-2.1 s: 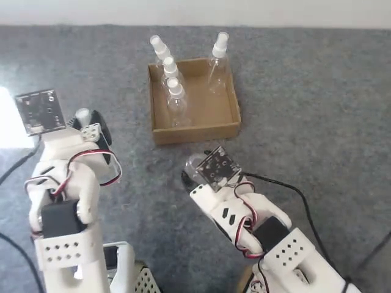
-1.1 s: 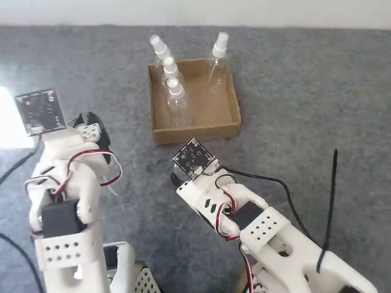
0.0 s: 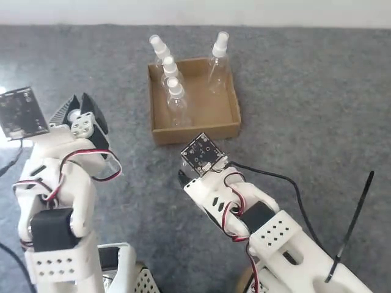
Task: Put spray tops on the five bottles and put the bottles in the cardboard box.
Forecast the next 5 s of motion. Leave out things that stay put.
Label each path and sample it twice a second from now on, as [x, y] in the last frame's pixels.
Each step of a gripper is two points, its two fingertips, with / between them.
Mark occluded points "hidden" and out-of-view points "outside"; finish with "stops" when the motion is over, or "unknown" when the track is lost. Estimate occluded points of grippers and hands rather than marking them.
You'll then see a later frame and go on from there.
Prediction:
white spray top with dip tube: [78, 121] [85, 109] [93, 105] [99, 104] [116, 107] [126, 108] [131, 110] [137, 114] [145, 120] [151, 125] [157, 128]
clear plastic bottle: [195, 167] [193, 168] [191, 169] [188, 171] [186, 169] [186, 169] [186, 169] [186, 169] [186, 169] [187, 168] [189, 167]
left gripper: [75, 95]/[84, 92] [81, 77]/[91, 75] [90, 72]/[100, 70] [96, 72]/[106, 70] [115, 74]/[125, 73] [126, 74]/[137, 73] [133, 76]/[144, 75] [139, 82]/[148, 82] [146, 90]/[155, 90] [152, 96]/[161, 97] [159, 101]/[167, 101]
right gripper: [180, 170]/[201, 151] [177, 172]/[199, 153] [175, 173]/[197, 154] [172, 176]/[193, 156] [168, 172]/[190, 151] [167, 171]/[189, 150] [167, 171]/[189, 150] [167, 171]/[189, 150] [167, 171]/[189, 150] [167, 170]/[190, 149] [169, 168]/[191, 147]

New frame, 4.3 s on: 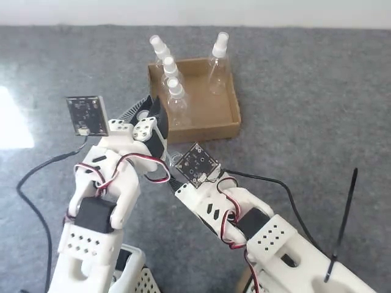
white spray top with dip tube: [149, 123] [155, 127] [161, 130] [170, 136] [185, 146] stops
clear plastic bottle: [186, 169] [188, 167] [190, 166] [194, 165] [198, 165] stops
left gripper: [150, 95]/[158, 95] [156, 99]/[165, 100] [162, 104]/[171, 104] [168, 107]/[179, 107] [172, 108]/[191, 108] [153, 105]/[174, 103] [134, 101]/[156, 97] [127, 109]/[148, 104] [151, 119]/[171, 118] [149, 119]/[170, 119] [134, 118]/[156, 117]
right gripper: [167, 171]/[189, 150] [168, 169]/[190, 148] [170, 166]/[191, 145] [173, 164]/[194, 143] [178, 162]/[199, 142] stops

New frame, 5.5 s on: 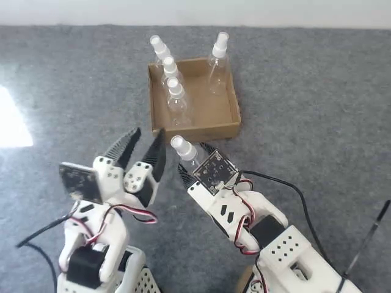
white spray top with dip tube: [184, 148] [186, 147] [184, 149] [183, 150] [184, 148] [190, 146] [197, 152] [197, 158] [200, 156] [205, 152] [210, 148]
clear plastic bottle: [197, 165] [197, 165] [198, 166] [199, 167] [197, 164] [197, 162] [197, 159] [196, 157] [199, 156] [204, 153] [210, 150]
left gripper: [139, 127]/[164, 128] [152, 128]/[174, 132] [137, 128]/[160, 130] [125, 128]/[149, 127] [136, 127]/[157, 128] [161, 133]/[175, 136] [176, 137]/[187, 142] [171, 137]/[182, 140] [136, 131]/[148, 132] [108, 133]/[119, 133] [96, 140]/[107, 139]
right gripper: [179, 162]/[200, 142] [180, 164]/[200, 143] [180, 165]/[201, 144] [180, 166]/[201, 145] [179, 163]/[200, 142] [180, 162]/[200, 140] [181, 161]/[200, 139] [180, 162]/[200, 141] [183, 159]/[205, 139] [188, 155]/[211, 136] [193, 151]/[217, 134]

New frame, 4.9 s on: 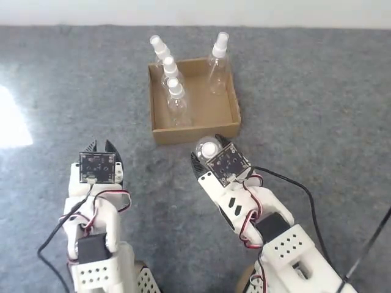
white spray top with dip tube: [209, 150] [216, 141] [222, 131] [225, 114] [209, 89] [209, 78] hidden hidden hidden hidden hidden
clear plastic bottle: [208, 151] [216, 147] [222, 142] [223, 121] [212, 102] [213, 95] hidden hidden hidden hidden hidden
right gripper: [192, 152]/[216, 134] [200, 148]/[224, 131] [207, 140]/[232, 125] [206, 121]/[234, 104] [195, 100]/[221, 86] [198, 93]/[221, 82] [197, 100]/[219, 89] [204, 102]/[225, 92] [208, 104]/[229, 95] [208, 105]/[229, 96] [208, 108]/[230, 99]

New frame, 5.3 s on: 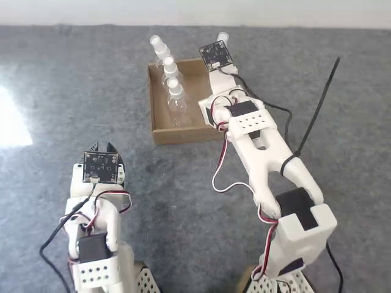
right gripper: [209, 110]/[232, 101] [210, 113]/[233, 103] [209, 118]/[233, 109] [209, 117]/[232, 107] [213, 115]/[234, 105] [217, 116]/[235, 107] [220, 126]/[233, 120] [222, 136]/[232, 133] [228, 143]/[236, 140] [233, 148]/[240, 146] [238, 150]/[244, 149]

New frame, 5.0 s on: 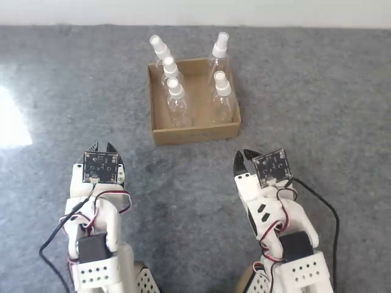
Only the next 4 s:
left gripper: [98, 142]/[109, 142] [103, 141]/[114, 142] [115, 141]/[126, 142] [122, 156]/[133, 157] [121, 172]/[131, 173] [109, 185]/[119, 185] [116, 184]/[126, 184] [123, 183]/[133, 183] [123, 183]/[133, 183]
right gripper: [238, 150]/[244, 149] [240, 150]/[245, 149] [244, 156]/[249, 155] [245, 174]/[251, 173] [247, 191]/[253, 189] [249, 203]/[255, 201] stops

